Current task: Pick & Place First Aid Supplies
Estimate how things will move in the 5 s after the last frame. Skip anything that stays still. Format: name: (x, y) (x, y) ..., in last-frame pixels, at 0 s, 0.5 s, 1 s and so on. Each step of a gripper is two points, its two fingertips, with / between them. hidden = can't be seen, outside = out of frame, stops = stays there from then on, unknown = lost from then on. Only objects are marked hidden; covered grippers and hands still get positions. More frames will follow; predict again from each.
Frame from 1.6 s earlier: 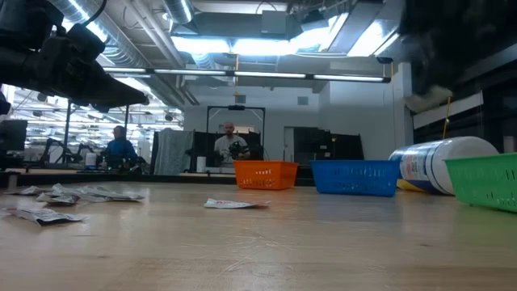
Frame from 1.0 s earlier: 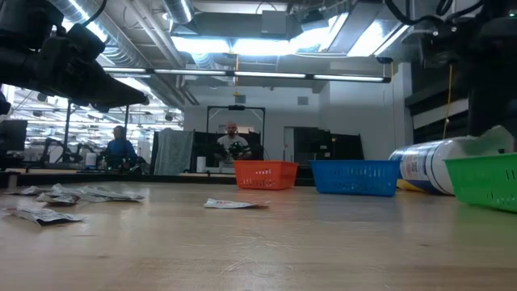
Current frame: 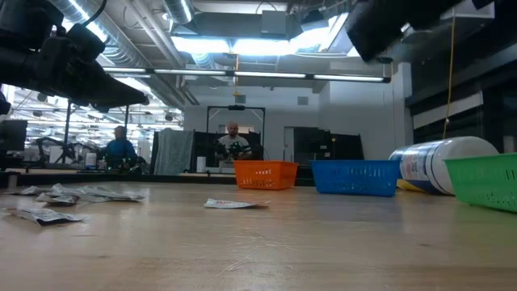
white first aid packet: (236, 204) (236, 204) (236, 204) (236, 204) (238, 204) (244, 204) (250, 204) (256, 178) (277, 149) (317, 126) hidden
robot's right gripper: (360, 21)/(348, 34) (319, 15)/(307, 23) (248, 114)/(242, 115) (243, 162)/(231, 156) (247, 215)/(237, 198) (245, 214)/(243, 210) (249, 207)/(249, 207) (265, 153)/(265, 153) (283, 138)/(283, 138) (355, 73)/(355, 73) outside

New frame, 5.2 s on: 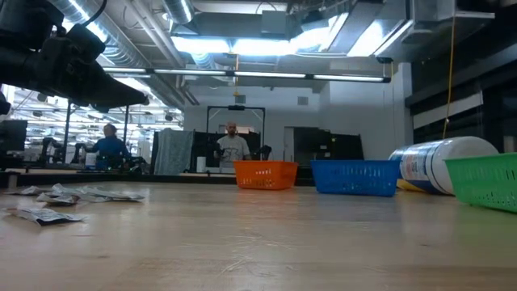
robot's right gripper: outside outside outside outside outside (364, 46)/(362, 50) (276, 1)/(276, 5) (237, 66)/(239, 67) (156, 110)/(163, 112) (83, 132)/(96, 133) (41, 107)/(58, 113)

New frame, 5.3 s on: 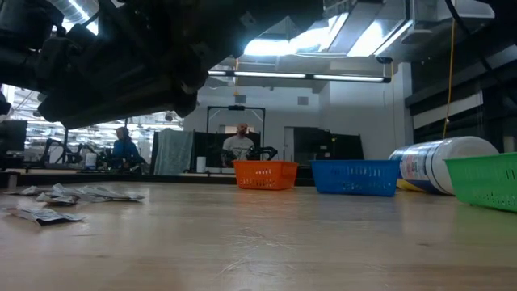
white first aid packet: (44, 216) (44, 216) (45, 213) (50, 212) (137, 211) (235, 208) (235, 208) (234, 208) (254, 185) (273, 163) (295, 132)
robot's right gripper: (38, 104)/(57, 112) (18, 178)/(41, 177) (36, 200)/(54, 197) (67, 240)/(69, 240) (147, 229)/(147, 229) (237, 197)/(237, 195) (203, 174)/(213, 170) (215, 199)/(224, 194) (220, 214)/(223, 211) (270, 168)/(270, 168) (300, 125)/(300, 125)

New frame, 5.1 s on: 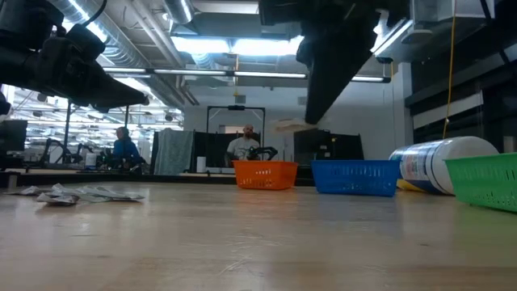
white first aid packet: (299, 125) (354, 49) hidden hidden hidden hidden hidden hidden hidden hidden hidden
robot's right gripper: (305, 122)/(305, 122) (363, 45)/(363, 45) outside outside outside outside outside outside/(498, 106) (295, 85)/(297, 86) (214, 77)/(221, 76) (136, 112)/(142, 109)

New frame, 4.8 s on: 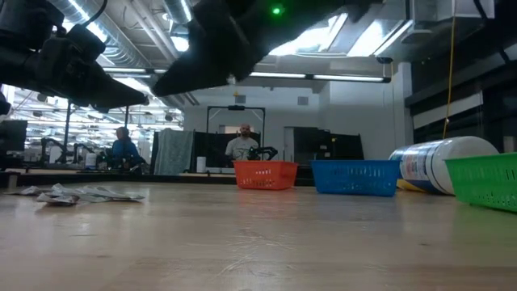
white first aid packet: (115, 195) (115, 195) (115, 195) (115, 195) (116, 195) (117, 196) (111, 195) (117, 133) (153, 63) (230, 2) hidden
white first aid packet: (57, 199) (57, 199) (57, 199) (57, 199) (57, 199) (55, 199) (49, 201) (46, 202) stops
robot's right gripper: (154, 89)/(161, 86) (127, 145)/(135, 141) (103, 151)/(113, 150) (96, 140)/(106, 139) (108, 175)/(118, 172) (119, 201)/(129, 197) (113, 199)/(114, 199) (119, 147)/(119, 148) (150, 35)/(150, 36) outside outside

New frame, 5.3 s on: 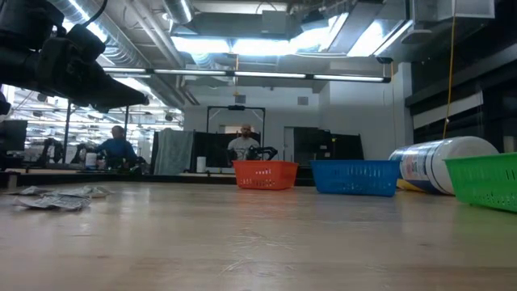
robot's right gripper: outside outside outside outside outside (434, 46)/(429, 50) (363, 39)/(360, 42) (423, 22)/(419, 25) (466, 6)/(460, 10) (477, 34)/(470, 36) (448, 68)/(444, 69)

